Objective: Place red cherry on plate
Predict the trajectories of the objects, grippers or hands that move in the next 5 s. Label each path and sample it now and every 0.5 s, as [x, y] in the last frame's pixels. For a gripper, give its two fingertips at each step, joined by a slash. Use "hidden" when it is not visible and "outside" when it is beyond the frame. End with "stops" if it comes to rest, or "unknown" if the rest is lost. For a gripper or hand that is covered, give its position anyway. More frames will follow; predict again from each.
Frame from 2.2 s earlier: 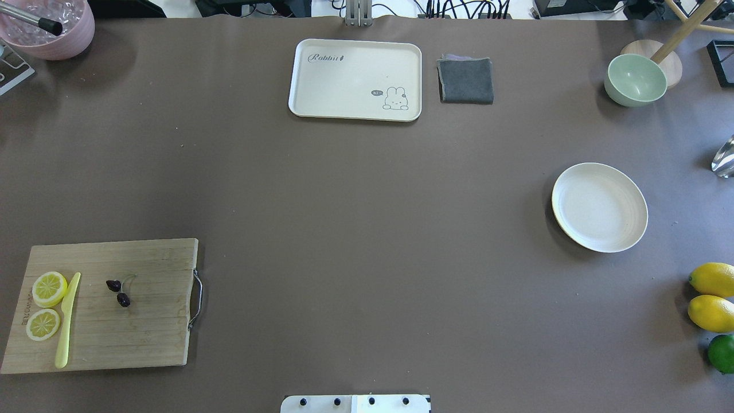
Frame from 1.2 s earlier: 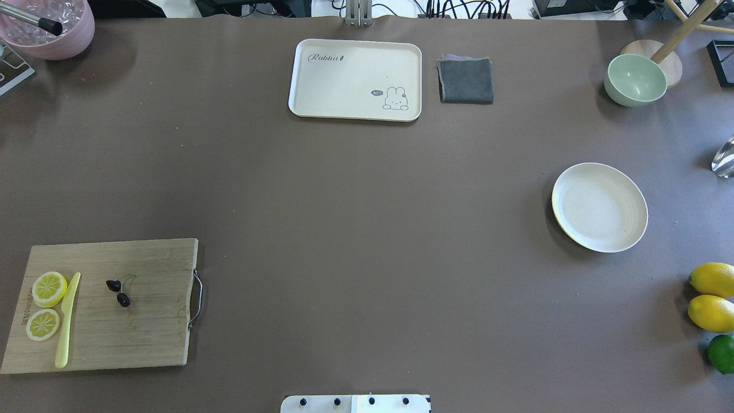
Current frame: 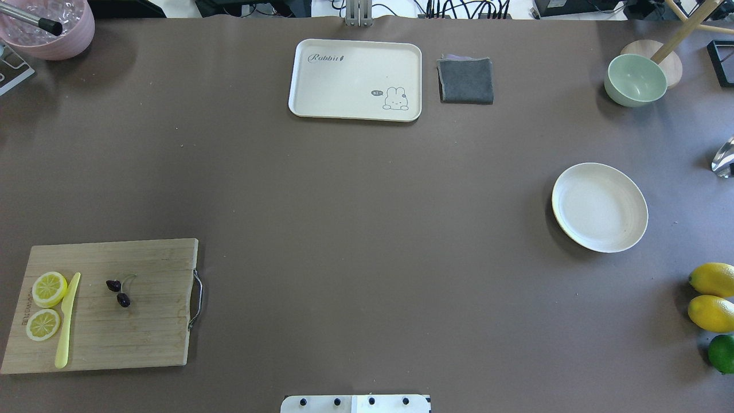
round white plate: [600, 208] [600, 208] [600, 207] [593, 203] [530, 184] [434, 187] [353, 204] [347, 211] [341, 217] stops
robot's left gripper: outside outside outside outside outside outside outside outside outside [19, 182]/[55, 185] [65, 231]/[104, 240]
robot's right gripper: outside [653, 191]/[689, 195] [640, 206]/[655, 208] [638, 205]/[639, 205] [587, 185]/[588, 186] [468, 189]/[469, 190] [393, 221]/[395, 221] [384, 225]/[387, 227] [414, 162]/[449, 173] [550, 103]/[595, 110] [673, 103]/[718, 102]

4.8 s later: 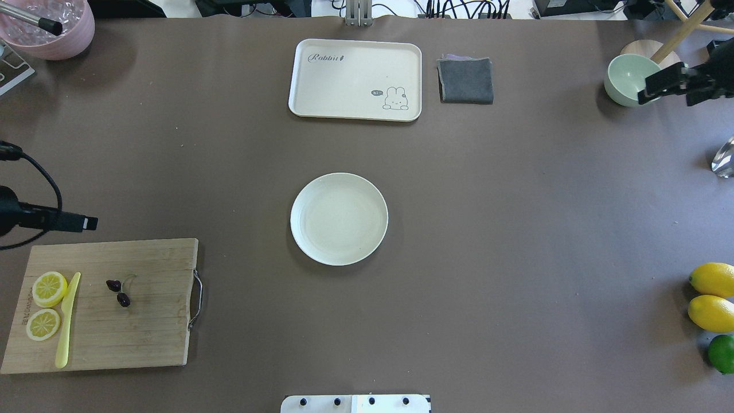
pair of dark red cherries: [119, 293] [119, 293] [119, 293] [120, 293] [122, 294] [126, 293] [134, 289] [171, 278] [267, 245] [339, 235] [349, 235]
wooden cutting board: [104, 305] [104, 305] [104, 305] [105, 305] [106, 306] [110, 307] [120, 309] stops
thick lemon slice: [49, 289] [49, 289] hidden hidden hidden hidden hidden hidden hidden [65, 293] [65, 293]
thin lemon slice: [42, 325] [42, 325] [42, 325] [43, 325] [44, 326] [48, 326] [59, 328] [60, 328] hidden [60, 328] [60, 328]
yellow plastic knife: [67, 320] [67, 320] [67, 320] [67, 320] [68, 321] [72, 322] [83, 322] [84, 322] hidden [84, 322] [84, 322]
robot's left gripper: [57, 215]/[95, 223] [76, 248]/[112, 257] [108, 281]/[142, 291] [110, 293]/[143, 302] [117, 302]/[146, 310] [123, 303]/[145, 309] [134, 302]/[138, 303] [165, 291]/[169, 292] [266, 258]/[270, 258] [327, 233]/[336, 232] [280, 195]/[321, 193]
robot's right gripper: [637, 99]/[682, 101] [691, 106]/outside [693, 107]/outside [694, 108]/outside [695, 108]/outside [695, 108]/outside [695, 108]/outside [700, 109]/outside [713, 109]/outside [718, 112]/outside [731, 120]/outside

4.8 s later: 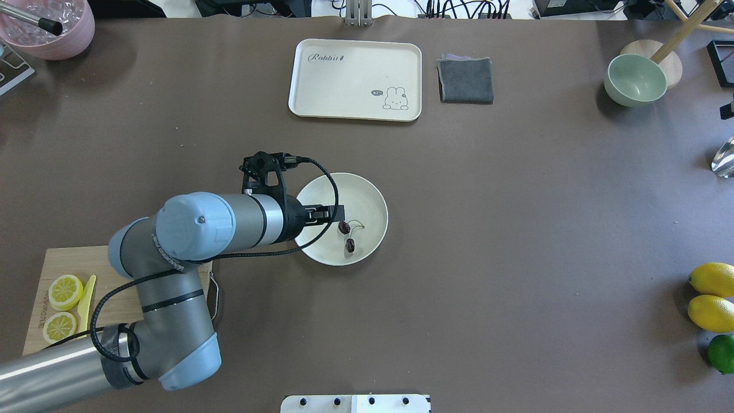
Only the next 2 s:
robot's left gripper: [308, 215]/[339, 213] [210, 151]/[257, 152] [0, 46]/[61, 63] outside outside
robot's right gripper: [725, 114]/outside outside outside outside outside

